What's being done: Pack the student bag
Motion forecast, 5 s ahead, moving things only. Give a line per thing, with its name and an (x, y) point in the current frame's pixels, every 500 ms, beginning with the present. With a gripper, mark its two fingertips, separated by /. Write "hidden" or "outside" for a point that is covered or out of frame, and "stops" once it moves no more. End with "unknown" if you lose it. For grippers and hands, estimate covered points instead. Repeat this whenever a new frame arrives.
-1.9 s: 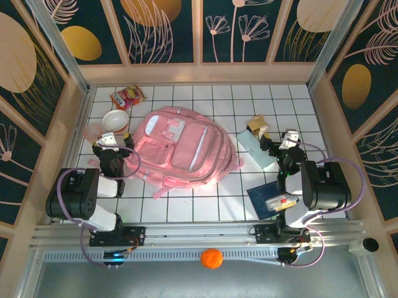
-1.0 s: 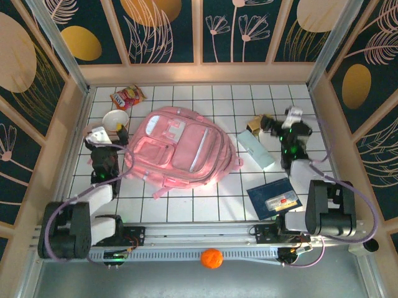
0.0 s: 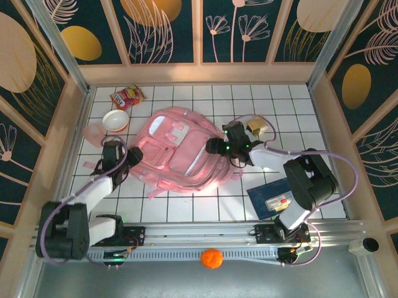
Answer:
pink backpack: (181, 150) (172, 146) (171, 146) (170, 146) (168, 143) (167, 141) (167, 141) (167, 141) (167, 141) (167, 140) (173, 147)
white and orange bowl: (116, 121) (115, 119) (115, 119) (115, 118) (112, 116) stops
robot's left gripper: (133, 156)/(139, 152) (133, 124)/(140, 120) (131, 112)/(145, 110) (174, 151)/(182, 161) (182, 159)/(187, 166) (181, 148)/(181, 148) (181, 139)/(182, 140) (190, 145)/(190, 145) (180, 147)/(191, 160) (185, 146)/(185, 147) (183, 143)/(183, 143)
robot's right gripper: (208, 147)/(221, 149) (190, 160)/(204, 163) (197, 140)/(213, 145) (210, 143)/(226, 144) (213, 145)/(228, 145) (212, 151)/(227, 154) (211, 154)/(225, 156) (213, 152)/(224, 156) (211, 150)/(222, 156) (211, 152)/(222, 158) (211, 148)/(220, 154)

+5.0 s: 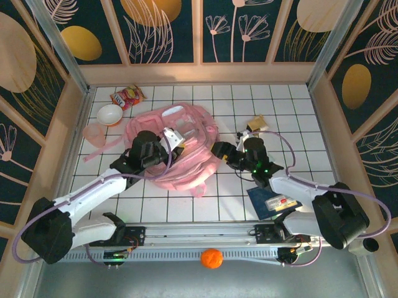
pink backpack: (173, 147) (172, 148) (172, 149) (172, 150) (171, 150) (171, 153) (171, 156) (170, 158) (170, 156) (170, 154) (169, 152)
robot's left gripper: (183, 144)/(183, 144) (183, 148)/(183, 149) (185, 144)/(193, 158) (189, 153)/(194, 162) (185, 152)/(185, 152) (174, 156)/(174, 156) (173, 153)/(173, 153) (173, 148)/(173, 148) (172, 143)/(172, 143) (172, 139)/(172, 140) (170, 133)/(170, 133)
robot's right gripper: (211, 148)/(220, 154) (206, 154)/(206, 154) (204, 156)/(204, 156) (204, 157)/(204, 157) (212, 147)/(220, 147) (224, 151)/(231, 141) (216, 156)/(219, 146) (216, 154)/(218, 147) (220, 157)/(223, 149) (209, 152)/(212, 146) (212, 148)/(212, 147)

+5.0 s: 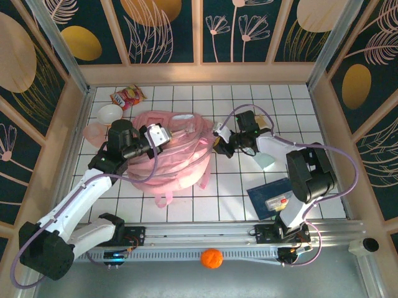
pink backpack: (169, 152) (171, 151) (173, 149) (174, 147) (178, 143) (181, 139) (180, 136) (180, 132) (180, 134) (180, 136) (180, 137)
robot's left gripper: (170, 133)/(170, 133) (169, 132)/(176, 145) (178, 147)/(186, 169) (177, 156)/(181, 163) (175, 145)/(175, 145) (175, 136)/(178, 139) (175, 146)/(179, 166) (178, 152)/(178, 152) (171, 139)/(171, 139) (174, 140)/(174, 140) (177, 140)/(177, 140)
robot's right gripper: (212, 148)/(212, 147) (212, 147)/(213, 146) (212, 146)/(212, 146) (212, 145)/(212, 145) (215, 147)/(216, 145) (219, 157)/(225, 151) (218, 154)/(223, 148) (213, 158)/(219, 151) (205, 166)/(213, 159) (186, 160)/(192, 147) (183, 147)/(183, 147)

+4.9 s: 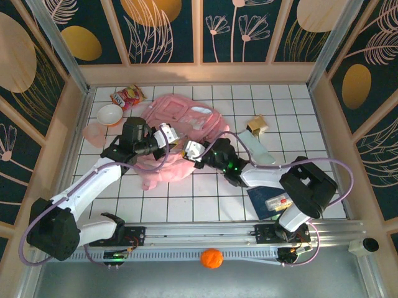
robot's left gripper: (177, 139)/(177, 139) (175, 130)/(183, 151) (179, 138)/(182, 147) (180, 147)/(180, 147) (177, 138)/(177, 138) (177, 137)/(177, 137) (176, 132)/(176, 132) (176, 130)/(176, 130) (176, 126)/(176, 126) (184, 130)/(185, 130) (195, 138)/(197, 139)
robot's right gripper: (182, 150)/(185, 145) (187, 147)/(187, 147) (189, 148)/(189, 147) (199, 148)/(205, 138) (225, 155)/(233, 152) (216, 151)/(223, 146) (215, 146)/(215, 146) (209, 147)/(210, 147) (203, 151)/(203, 151) (197, 153)/(197, 153) (212, 153)/(212, 153)

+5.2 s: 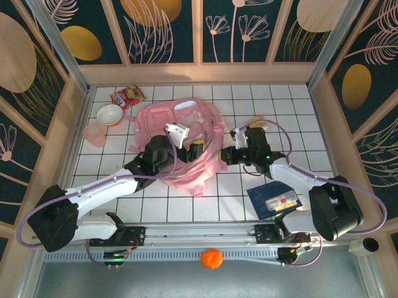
pink backpack: (180, 142) (180, 143) (181, 139) (182, 134) (183, 130) (187, 131) (188, 133) (187, 134) (187, 134) (186, 132) (185, 131)
robot's left gripper: (187, 132)/(201, 141) (183, 143)/(194, 162) (190, 150)/(190, 150) (189, 147)/(189, 147) (191, 133)/(191, 133) (196, 128)/(196, 128) (176, 131)/(189, 132) (160, 146)/(173, 144) (157, 150)/(170, 148) (161, 150)/(173, 148) (164, 146)/(179, 156)
robot's right gripper: (219, 154)/(219, 154) (219, 156)/(219, 156) (220, 155)/(220, 155) (215, 146)/(215, 146) (213, 150)/(213, 150) (208, 156)/(208, 156) (201, 160)/(202, 160) (203, 158)/(212, 149) (204, 165)/(205, 151) (199, 156)/(199, 156) (196, 146)/(196, 146)

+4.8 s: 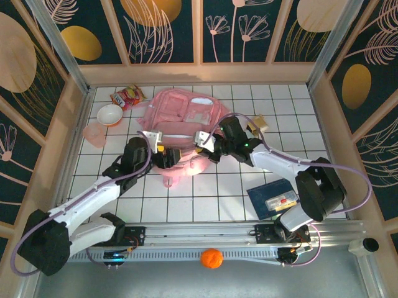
pink backpack: (185, 131) (185, 131) (185, 131) (182, 129) (180, 127) (178, 125) (178, 125) (179, 124) (181, 125) (188, 127) (195, 129)
robot's left gripper: (164, 148)/(179, 151) (166, 148)/(180, 161) (170, 133)/(180, 152) (161, 133)/(173, 151) (158, 140)/(173, 154) (154, 145)/(169, 152) (161, 150)/(176, 158) (155, 149)/(170, 153) (159, 146)/(159, 146) (172, 153)/(172, 153) (178, 162)/(178, 162)
robot's right gripper: (197, 150)/(197, 150) (194, 144)/(194, 143) (196, 153)/(198, 143) (192, 155)/(192, 143) (185, 144)/(185, 144) (184, 121)/(184, 121) (183, 119)/(183, 119) (181, 118)/(181, 118) (180, 121)/(180, 121) (185, 124)/(186, 123) (189, 146)/(195, 134)

